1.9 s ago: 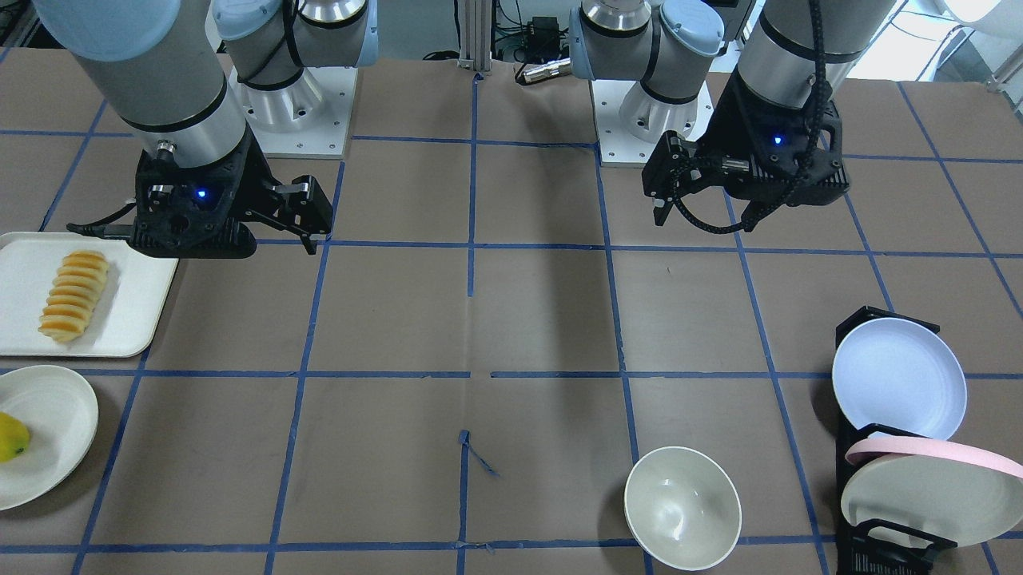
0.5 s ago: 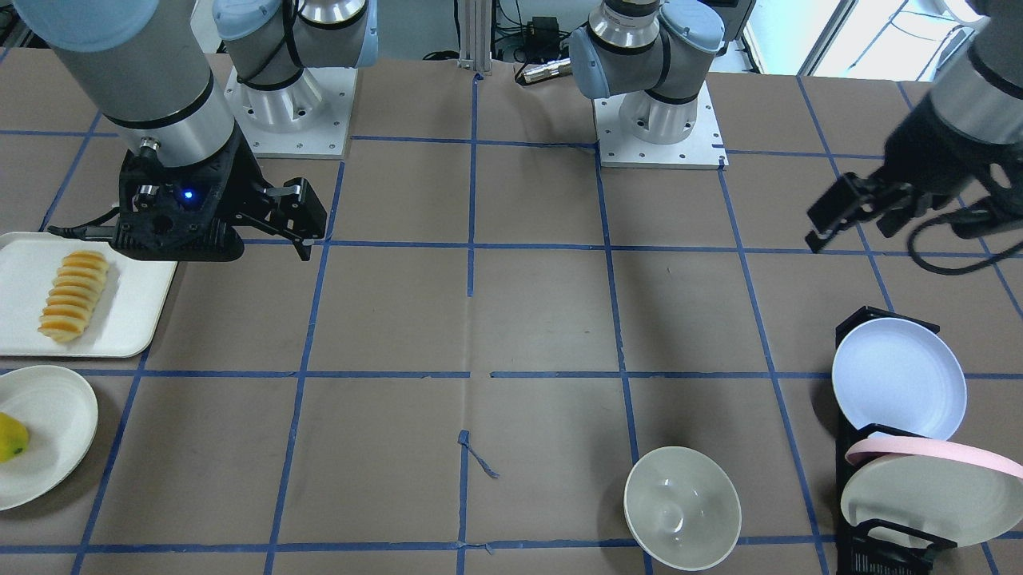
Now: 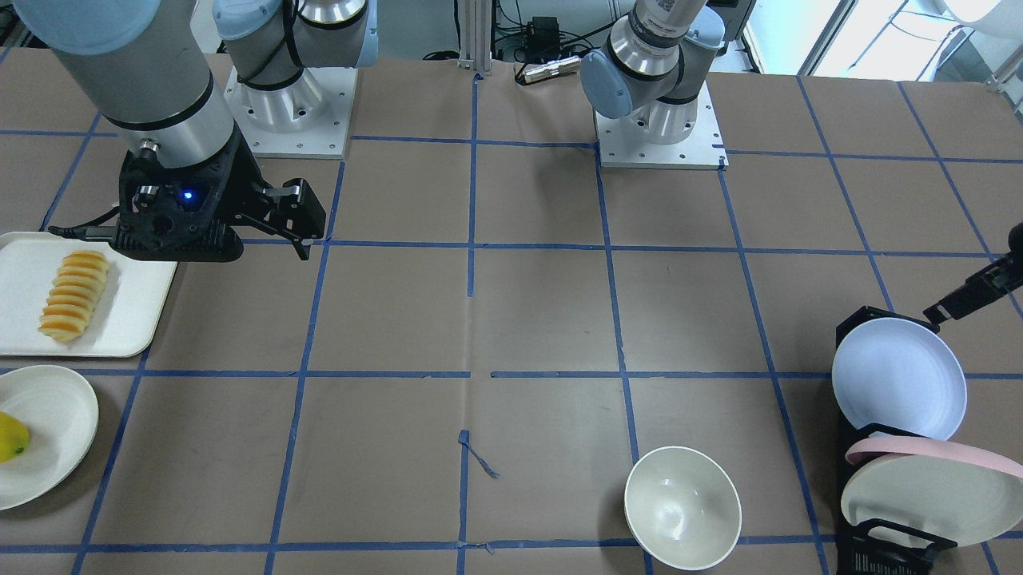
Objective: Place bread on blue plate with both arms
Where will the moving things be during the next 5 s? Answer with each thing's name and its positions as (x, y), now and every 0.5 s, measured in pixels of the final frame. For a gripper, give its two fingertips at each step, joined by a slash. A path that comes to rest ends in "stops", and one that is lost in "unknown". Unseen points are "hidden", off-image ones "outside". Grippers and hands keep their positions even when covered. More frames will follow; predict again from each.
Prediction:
light blue plate: (898, 380) (898, 380) (899, 380) (901, 380) (903, 380) (849, 365) (792, 350) (736, 334) (633, 351) (529, 368) (456, 382)
robot's left gripper: (971, 288)/(930, 316) (973, 325)/(940, 352) (964, 340)/(938, 361) (949, 352)/(935, 363) (945, 356)/(945, 356) (955, 344)/(955, 344) (927, 309)/(927, 309) (805, 327)/(805, 327) (641, 376)/(641, 376) (531, 361)/(531, 361) (511, 351)/(511, 351)
robot's right gripper: (303, 253)/(220, 252) (296, 251)/(212, 249) (289, 252)/(206, 249) (290, 251)/(207, 249) (290, 251)/(207, 249) (258, 259)/(174, 258) (151, 270)/(71, 265) (81, 270)/(9, 267) (77, 282)/(11, 279) (96, 292)/(35, 291) (98, 302)/(38, 303)

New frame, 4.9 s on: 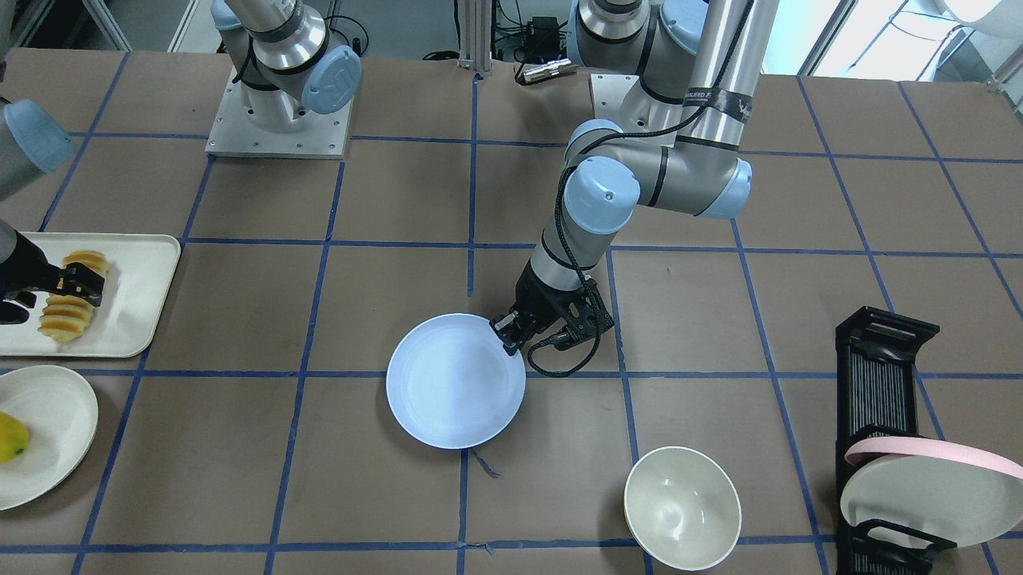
ridged yellow bread: (74, 295) (70, 293) (78, 288) (106, 280) (201, 299) (325, 339) (391, 370) (440, 396) (441, 406) stops
robot's left gripper: (510, 350)/(510, 350) (531, 352)/(518, 357) (596, 326)/(540, 341) (651, 250)/(577, 252) (682, 193)/(605, 193) (712, 192)/(636, 189) (721, 194)/(645, 191) stops
robot's right gripper: (97, 301)/(36, 301) (96, 303)/(45, 304) (67, 293)/(51, 293) (71, 275)/(62, 275) (205, 303)/(197, 303) (343, 354)/(336, 355) (432, 386)/(424, 386) (459, 408)/(426, 406) (479, 398)/(417, 398) (392, 348)/(320, 350) (307, 246)/(226, 246)

